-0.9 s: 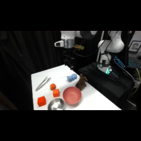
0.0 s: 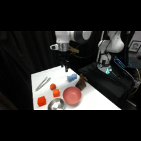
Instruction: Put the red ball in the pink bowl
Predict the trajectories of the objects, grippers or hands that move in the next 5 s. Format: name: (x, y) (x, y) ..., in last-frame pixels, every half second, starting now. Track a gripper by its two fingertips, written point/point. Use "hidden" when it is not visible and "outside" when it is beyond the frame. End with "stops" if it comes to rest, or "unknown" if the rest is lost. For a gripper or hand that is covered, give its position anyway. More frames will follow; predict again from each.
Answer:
red speckled ball: (53, 87) (53, 87) (53, 87) (53, 87) (53, 87) (53, 87) (53, 87) (53, 87) (53, 87) (53, 86) (52, 84)
black robot gripper: (62, 67)/(67, 71) (58, 70)/(61, 75) (53, 72)/(55, 78) (53, 75)/(54, 80) (52, 77)/(52, 83) (52, 80)/(51, 86) (53, 82)/(52, 88) (53, 84)/(52, 89) (53, 85)/(53, 89) (53, 85)/(53, 87) (52, 82)/(52, 84)

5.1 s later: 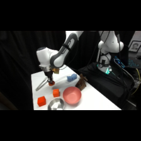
red speckled ball: (52, 83) (52, 79) (58, 76) (66, 77) (73, 81) (76, 85) (76, 89) (76, 92) (75, 95) (75, 96) (75, 96)
black robot gripper: (52, 81)/(51, 84) (52, 77)/(52, 79) (58, 75)/(59, 77) (65, 75)/(67, 78) (72, 79)/(74, 82) (76, 83)/(77, 86) (76, 87)/(77, 90) (75, 90)/(76, 92) (73, 90)/(76, 94) (71, 87)/(77, 93) (72, 81)/(78, 89)

